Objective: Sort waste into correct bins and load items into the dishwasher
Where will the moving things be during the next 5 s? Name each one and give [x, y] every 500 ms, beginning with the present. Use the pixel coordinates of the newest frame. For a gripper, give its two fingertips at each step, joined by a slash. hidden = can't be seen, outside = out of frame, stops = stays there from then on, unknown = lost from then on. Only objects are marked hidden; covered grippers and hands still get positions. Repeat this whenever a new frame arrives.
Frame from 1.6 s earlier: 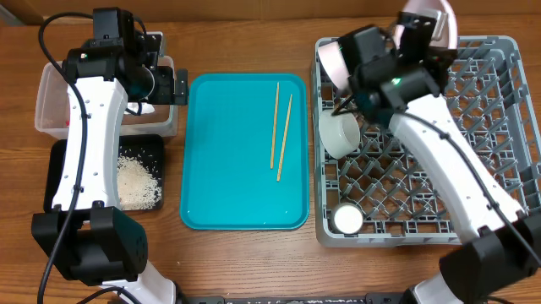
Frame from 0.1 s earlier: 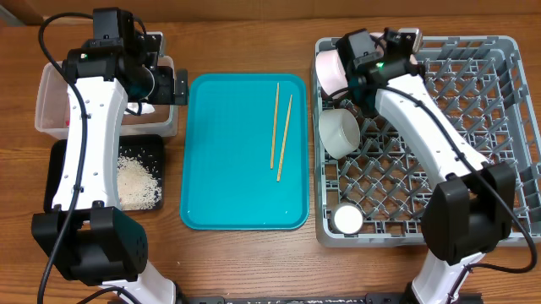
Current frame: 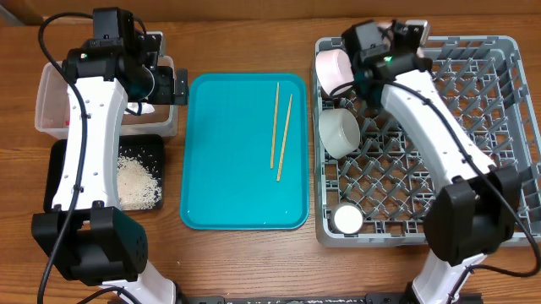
pink plate: [398, 51] [397, 57] [396, 64] [389, 81] stops
robot's right gripper: [427, 73]/[427, 73] [433, 77]/[433, 77] [426, 92]/[426, 92] [402, 95]/[434, 109] [371, 77]/[413, 97] [275, 92]/[314, 96] [262, 118]/[289, 120] [262, 136]/[280, 136] [273, 151]/[275, 151] [276, 144]/[276, 144] [338, 117]/[338, 117]

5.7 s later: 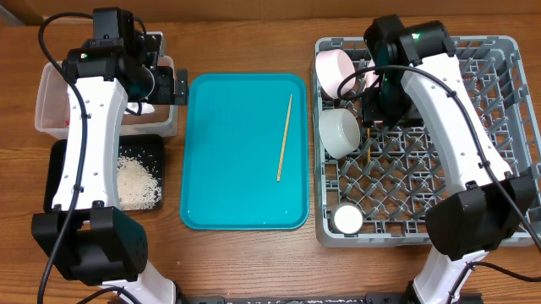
wooden chopstick: [285, 138] [285, 138] [285, 138] [285, 138] [285, 138] [282, 138] [284, 139] hidden hidden [385, 133] [369, 141]
robot's right gripper: [374, 129]/[404, 126] [309, 106]/[335, 104] [276, 133]/[296, 132] [278, 150]/[294, 150] [274, 155]/[284, 155] [279, 156]/[280, 156] [281, 158]/[282, 158] [281, 155]/[281, 155] [315, 131]/[315, 131] [391, 135]/[394, 135] [381, 144]/[400, 143]

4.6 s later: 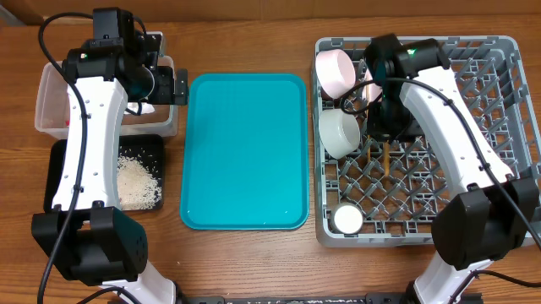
wooden chopstick: [385, 133] [369, 141] stops
robot's left gripper: [146, 92]/[188, 92] [146, 92]/[188, 92] [146, 92]/[188, 92] [146, 92]/[188, 92] [145, 92]/[188, 92] [145, 92]/[188, 92] [145, 92]/[188, 92] [145, 92]/[188, 92] [145, 92]/[188, 92] [165, 83]/[210, 88] [137, 78]/[191, 86]
robot's right gripper: [388, 141]/[401, 141] [378, 136]/[398, 137] [406, 167]/[463, 171] [425, 146]/[482, 152] [411, 147]/[459, 148] [392, 165]/[434, 161] [386, 172]/[426, 169] stops

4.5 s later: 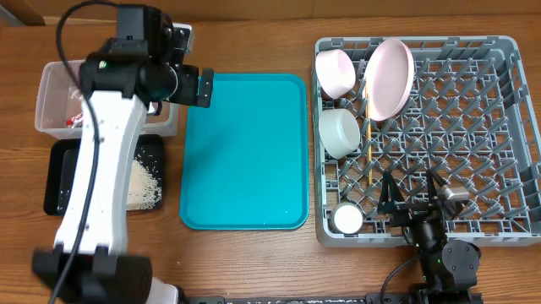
robot's left gripper: [165, 83]/[210, 88] [137, 78]/[191, 86] [135, 77]/[189, 85] [148, 109]/[198, 117] [146, 154]/[197, 160] [147, 170]/[196, 177] [152, 175]/[199, 182] stops

